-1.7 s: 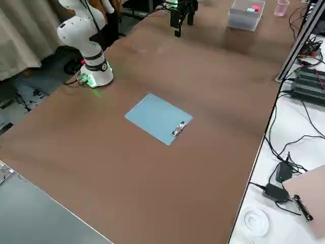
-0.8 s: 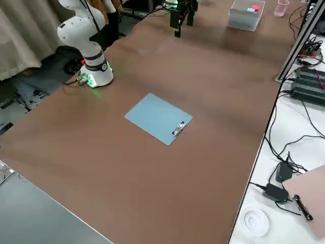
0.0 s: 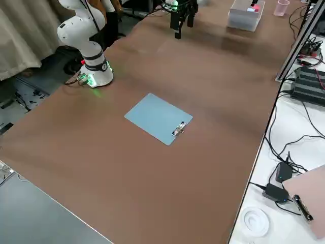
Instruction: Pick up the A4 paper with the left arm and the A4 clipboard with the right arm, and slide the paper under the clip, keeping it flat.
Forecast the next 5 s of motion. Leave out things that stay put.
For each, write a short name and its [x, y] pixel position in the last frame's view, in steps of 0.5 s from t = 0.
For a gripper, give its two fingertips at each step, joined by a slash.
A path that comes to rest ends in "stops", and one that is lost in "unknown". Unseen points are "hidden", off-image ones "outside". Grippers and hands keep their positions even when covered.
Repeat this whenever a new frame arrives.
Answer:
white A4 paper sheet: [243, 19] [243, 19] [244, 18] [244, 17] [245, 16] [244, 8] [243, 1] [239, 2] [238, 4] [239, 6] [238, 7]
robot's left gripper: [252, 5]/outside [247, 16]/[249, 7] [243, 17]/[244, 12] [244, 14]/[244, 14] [247, 8]/[247, 8] outside outside outside outside outside outside
robot's right gripper: [178, 38]/[189, 27] [178, 42]/[191, 31] [178, 65]/[195, 58] [180, 77]/[199, 75] [181, 91]/[198, 92] [178, 114]/[195, 117] [177, 122]/[191, 127] [175, 124]/[188, 129] [174, 126]/[186, 131] [175, 127]/[185, 131] [179, 128]/[184, 130]

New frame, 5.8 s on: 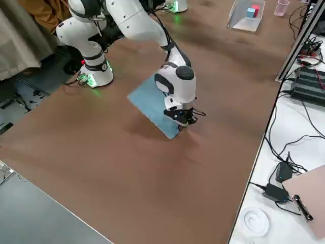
light blue clipboard: [161, 106] [175, 89] [187, 72] [194, 55] [200, 44] [204, 43] [205, 45] [207, 48] [209, 50] [211, 51] [212, 52]
white A4 paper sheet: [238, 10] [240, 10] [242, 10] [243, 10] [244, 9] stops
robot's right gripper: [185, 125]/[185, 125] [197, 112]/[198, 112] [212, 87]/[213, 87] [218, 60]/[218, 60] [222, 50]/[223, 50] [226, 49]/[226, 49] [228, 50]/[229, 50] [227, 50]/[233, 48] [228, 50]/[238, 47] [226, 45]/[239, 43] [228, 43]/[243, 40]

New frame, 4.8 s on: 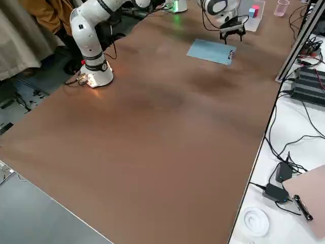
white A4 paper sheet: [244, 8] [246, 8] [246, 16] [246, 24] [246, 32] [236, 35] [226, 39] [218, 42] [212, 43] [210, 45] [213, 46]
robot's left gripper: outside outside outside [242, 11]/[241, 11] [249, 13]/[249, 13] [234, 26]/[233, 26] [217, 25]/[217, 25] [210, 28]/[210, 28] [201, 30]/[201, 30] [202, 31]/[202, 31] [205, 33]/[205, 33]
robot's right gripper: [227, 44]/[241, 41] [228, 45]/[243, 40] [214, 51]/[228, 43] [197, 56]/[210, 46] [180, 57]/[193, 45] [175, 47]/[188, 36] [178, 40]/[191, 29] [179, 45]/[192, 33] stops

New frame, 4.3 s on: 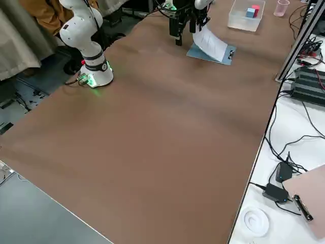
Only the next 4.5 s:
white A4 paper sheet: [209, 44] [212, 46] [213, 47] [214, 47] [213, 48] [211, 49] [208, 51] stops
robot's left gripper: [201, 31]/[201, 30] [205, 32]/[205, 32] [207, 33]/[207, 33] [208, 33]/[208, 33] [213, 32]/[208, 31] [219, 22]/[207, 20] outside outside outside outside

